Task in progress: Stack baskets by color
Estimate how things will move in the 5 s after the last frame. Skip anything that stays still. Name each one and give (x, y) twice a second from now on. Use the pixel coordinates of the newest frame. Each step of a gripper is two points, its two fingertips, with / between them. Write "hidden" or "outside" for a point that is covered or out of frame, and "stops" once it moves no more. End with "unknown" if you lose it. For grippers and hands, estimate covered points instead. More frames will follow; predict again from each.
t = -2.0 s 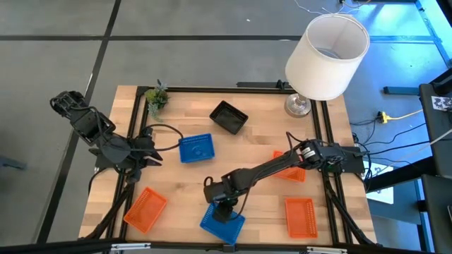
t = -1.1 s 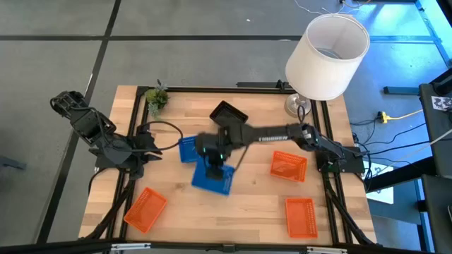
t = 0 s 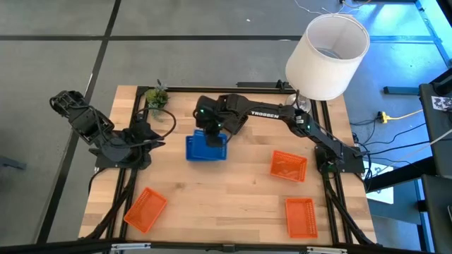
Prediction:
blue plastic basket: (203, 148) (214, 151) stops
orange plastic basket: (145, 210) (145, 210) (145, 210) (145, 210) (145, 210) (145, 210) (152, 212) (180, 200) (212, 175) (240, 149) (245, 146)
robot's left gripper: (165, 140)/(165, 143) (164, 140)/(165, 144) (164, 140)/(165, 144) (155, 168)/(156, 171) (153, 187)/(151, 190) (155, 189)/(154, 192) (158, 192)/(158, 194) (176, 192)/(176, 192) (214, 141)/(214, 141) (233, 128)/(233, 128) (236, 132)/(236, 132)
robot's right gripper: (206, 135)/(206, 135) (213, 138)/(213, 137) (212, 140)/(212, 138) (218, 152)/(217, 149) (219, 162)/(218, 160) (219, 163)/(219, 161) (221, 165)/(221, 163) (244, 169)/(243, 166) (264, 156)/(265, 153) (257, 153)/(258, 150) (253, 149)/(254, 147)

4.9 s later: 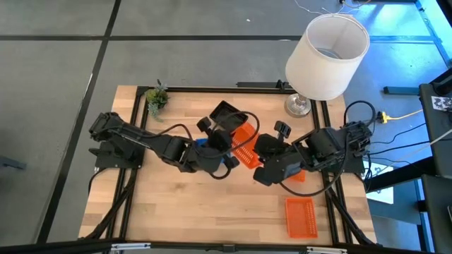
orange plastic basket: (245, 145) (244, 148) (244, 150) (243, 151) (242, 153) (242, 155) (242, 157) (241, 162) (239, 165) (237, 159) (237, 158)
robot's left gripper: (236, 130)/(236, 130) (234, 132)/(234, 132) (233, 132)/(233, 132) (233, 137)/(233, 137) (233, 137)/(233, 137) (233, 140)/(233, 140) (232, 145)/(232, 145) (232, 148)/(232, 148) (231, 148)/(231, 148) (228, 142)/(228, 142) (228, 142)/(228, 142)

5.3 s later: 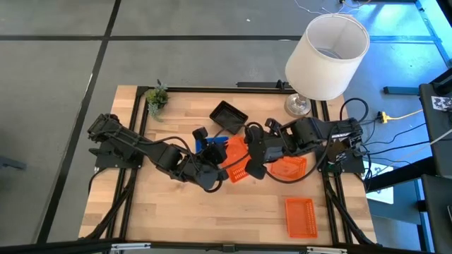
orange plastic basket: (237, 159) (236, 159) (240, 157) (242, 155) (246, 159) (254, 172) (281, 171) (296, 166) (298, 164) (293, 172) (290, 174)
robot's left gripper: (229, 143)/(229, 143) (228, 145)/(228, 145) (228, 145)/(228, 145) (229, 145)/(230, 146) (229, 146)/(232, 152) (213, 149)/(216, 155) (209, 153)/(213, 159) (214, 152)/(217, 159) stops
robot's right gripper: (248, 151)/(251, 146) (245, 148)/(248, 142) (244, 142)/(245, 140) (243, 141)/(244, 140) (246, 143)/(246, 143) (252, 155)/(252, 155) (275, 154)/(275, 153) (299, 145)/(299, 145) (293, 152)/(293, 152) (289, 160)/(290, 159) (285, 162)/(286, 158)

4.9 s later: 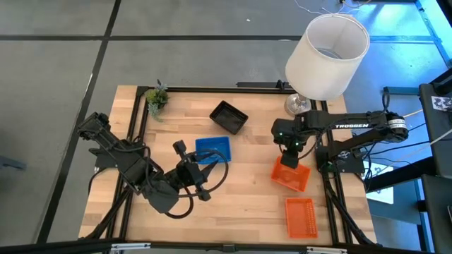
orange plastic basket: (301, 217) (301, 217) (301, 217) (301, 217) (301, 217) (301, 217) (301, 217) (300, 206) (300, 186) (299, 167) (296, 167)
robot's left gripper: (215, 152)/(219, 159) (214, 152)/(217, 158) (217, 156)/(219, 162) (221, 153)/(224, 159) (221, 150)/(224, 157) (221, 150)/(223, 157) (221, 150)/(223, 157) (221, 150)/(223, 157) (220, 150)/(222, 156) (221, 146)/(223, 152) (223, 138)/(226, 144)
robot's right gripper: (285, 161)/(286, 157) (299, 188)/(299, 183) (300, 200)/(299, 195) (296, 201)/(295, 197) (294, 200)/(293, 195) (292, 200)/(291, 195) (291, 203)/(290, 198) (289, 206)/(288, 206) (289, 185)/(289, 185) (282, 164)/(282, 164) (281, 169)/(281, 169)

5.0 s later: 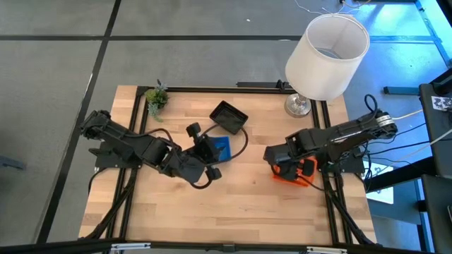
robot's left gripper: (223, 138)/(226, 144) (223, 138)/(225, 144) (222, 138)/(225, 144) (216, 155)/(216, 161) (190, 159)/(190, 160) (163, 164)/(163, 164) (154, 172)/(154, 172) (153, 163)/(153, 163) (158, 159)/(158, 159) (169, 162)/(169, 162) (173, 159)/(173, 159)
robot's right gripper: (281, 169)/(281, 169) (282, 174)/(280, 173) (283, 172)/(281, 171) (278, 166)/(277, 165) (298, 140)/(298, 140) (306, 143)/(306, 143) (311, 152)/(311, 152) (324, 144)/(324, 144) (326, 139)/(326, 139) (303, 153)/(303, 153) (289, 162)/(289, 162)

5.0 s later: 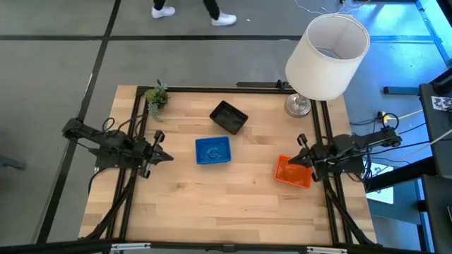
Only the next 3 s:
robot's left gripper: (173, 159)/(173, 159) (177, 149)/(177, 149) stops

